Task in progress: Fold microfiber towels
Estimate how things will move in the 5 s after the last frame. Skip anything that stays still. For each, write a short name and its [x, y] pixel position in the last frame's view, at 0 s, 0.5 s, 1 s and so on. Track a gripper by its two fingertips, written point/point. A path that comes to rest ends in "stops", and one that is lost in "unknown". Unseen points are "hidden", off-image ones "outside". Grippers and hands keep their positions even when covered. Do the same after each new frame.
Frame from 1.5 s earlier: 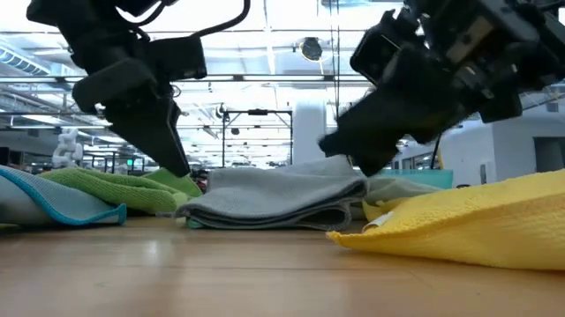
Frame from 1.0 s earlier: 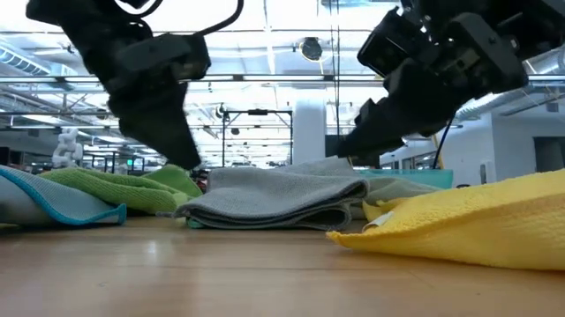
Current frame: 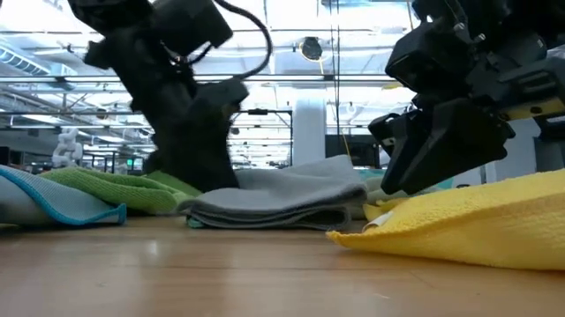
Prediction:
gray microfiber towel: [275, 197] [273, 197] [270, 196] [269, 196] [269, 197] [270, 197] [273, 192] [276, 186] [279, 182] [309, 159] [354, 125]
robot's left gripper: [224, 201]/[235, 196] [242, 176]/[243, 175] [226, 172]/[228, 171] [235, 137]/[243, 127] [257, 162]/[262, 149] [250, 204]/[246, 198] [254, 165]/[254, 164] [252, 157]/[252, 157] [251, 153]/[251, 153] [253, 148]/[254, 145] [263, 140]/[273, 137]
robot's right gripper: [400, 192]/[387, 193] [416, 206]/[402, 205] [413, 191]/[399, 192] [377, 174]/[370, 177] [375, 124]/[368, 141] [389, 110]/[382, 128] [323, 109]/[326, 130] [278, 129]/[279, 155] [281, 161]/[281, 174] [311, 157]/[311, 157] [359, 88]/[359, 88]

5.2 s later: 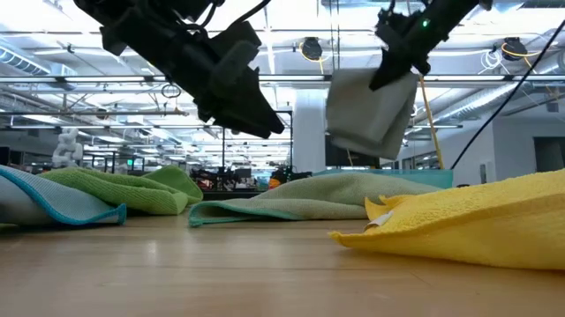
gray microfiber towel: [371, 113] [373, 133] [374, 152] [367, 153] [393, 170] hidden hidden hidden hidden hidden hidden
robot's left gripper: [270, 135]/[282, 130] [273, 132]/[281, 130] [281, 122]/[289, 120] [281, 123]/[289, 121] [281, 123]/[289, 121] [281, 123]/[289, 121] [281, 124]/[289, 122] [285, 120]/[293, 118] stops
robot's right gripper: [371, 88]/[371, 88] [364, 116]/[365, 116] [371, 136]/[371, 137] [364, 134]/[364, 134] [397, 161]/[397, 161] [408, 166]/[411, 166] [403, 155]/[417, 153] [394, 170]/[398, 171] [404, 196]/[405, 196] [383, 169]/[383, 169] [397, 193]/[397, 193]

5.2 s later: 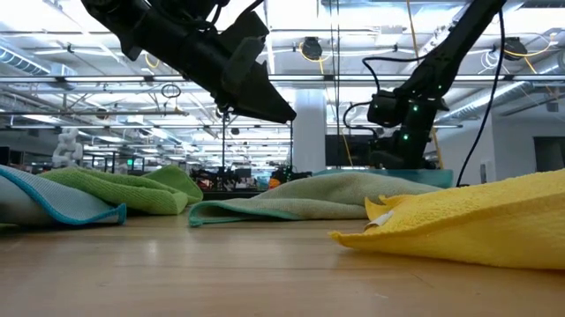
robot's left gripper: [287, 120]/[294, 117] [287, 120]/[294, 118] [287, 120]/[294, 117] [287, 120]/[294, 118] [287, 120]/[294, 118] [287, 120]/[294, 117] [294, 107]/[304, 100] [276, 93]/[288, 81] [283, 103]/[302, 88] [325, 106]/[349, 102] [325, 130]/[355, 130]
robot's right gripper: [394, 200]/[394, 200] [379, 168]/[379, 168] [375, 193]/[375, 193] [376, 185]/[376, 185] [379, 197]/[379, 197] [385, 143]/[385, 143] [413, 133]/[413, 133] [421, 142]/[421, 142] [435, 143]/[435, 143] [442, 115]/[442, 115] [449, 139]/[449, 139]

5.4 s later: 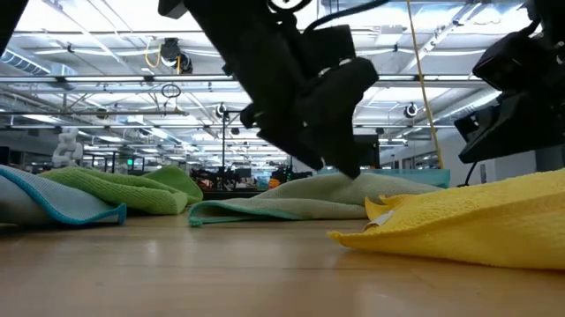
pale green towel with teal trim: [351, 199] [351, 199] [351, 199] [351, 199] [351, 199] [388, 187] [407, 178] [403, 176] [399, 173] stops
robot's left gripper: [321, 164]/[353, 171] [328, 161]/[353, 166] [336, 159]/[358, 162] [343, 154]/[367, 155] [370, 133]/[397, 128] [409, 89]/[441, 71] [438, 21]/outside [439, 25]/outside [466, 46]/[525, 14] [445, 85]/[496, 76] [436, 89]/[473, 85]
robot's right gripper: [464, 160]/[464, 160] [506, 173]/[498, 174] outside/[536, 184] [557, 156]/[523, 158] outside/[536, 187] [550, 135]/[545, 136] [471, 88]/[470, 89] [453, 80]/[452, 81] [452, 68]/[451, 68] [455, 62]/[454, 63] [459, 61]/[457, 62]

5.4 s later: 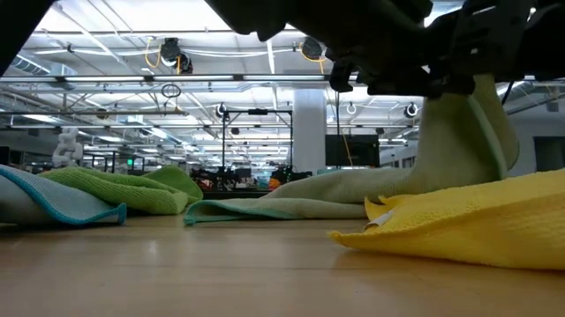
pale green towel with teal trim: [397, 172] [394, 171] [390, 170] [387, 169] [384, 170] [381, 172] [389, 164] [397, 156] [403, 151] [393, 162] [386, 167]
robot's left gripper: [438, 88]/[467, 85] [422, 90]/[459, 84] [421, 98]/[458, 90] [438, 80]/[441, 80] [409, 105]/[410, 105] [408, 106]/[410, 106] [408, 94]/[410, 95] [420, 79]/[421, 79] [418, 74]/[419, 75] [405, 124]/[415, 123] [400, 92]/[457, 62]
robot's right gripper: [461, 59]/[459, 59] [458, 47]/[457, 47] [459, 52]/[457, 52] [451, 55]/[450, 55] [509, 95]/[480, 102] [472, 113]/[445, 118] [537, 117]/[507, 128] [485, 137]/[460, 147] [523, 73]/[491, 92] [447, 109]/[447, 110] [447, 128]/[447, 128]

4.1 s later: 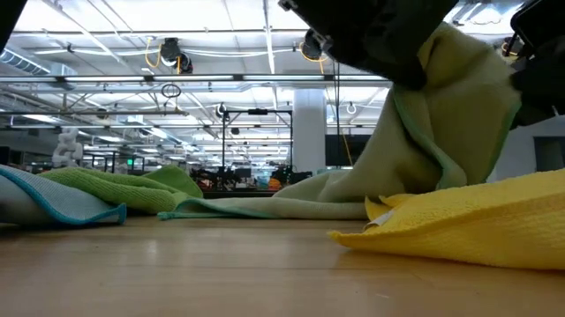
pale green towel with teal trim: [403, 152] [391, 164] [386, 165] [383, 162] [381, 158] [388, 150] [388, 148] [388, 149] [383, 156] [385, 163] [388, 164]
robot's left gripper: [414, 81]/[417, 82] [398, 134]/[417, 130] [397, 75]/[457, 41] [397, 76]/[447, 45] [418, 62]/[420, 61] [443, 45]/[444, 45] [450, 41]/[450, 41] [450, 47]/[450, 47] [380, 88]/[400, 90] [353, 117]/[388, 109] [430, 127]/[477, 120]
robot's right gripper: [507, 84]/[494, 92] [450, 117]/[449, 117] [444, 120]/[444, 120] [432, 88]/[432, 87] [445, 85]/[442, 83] [514, 38]/[466, 70] [502, 12]/[455, 40] [473, 32]/[472, 33] [425, 27]/[425, 28] [419, 34]/[419, 34] [421, 34]/[421, 34]

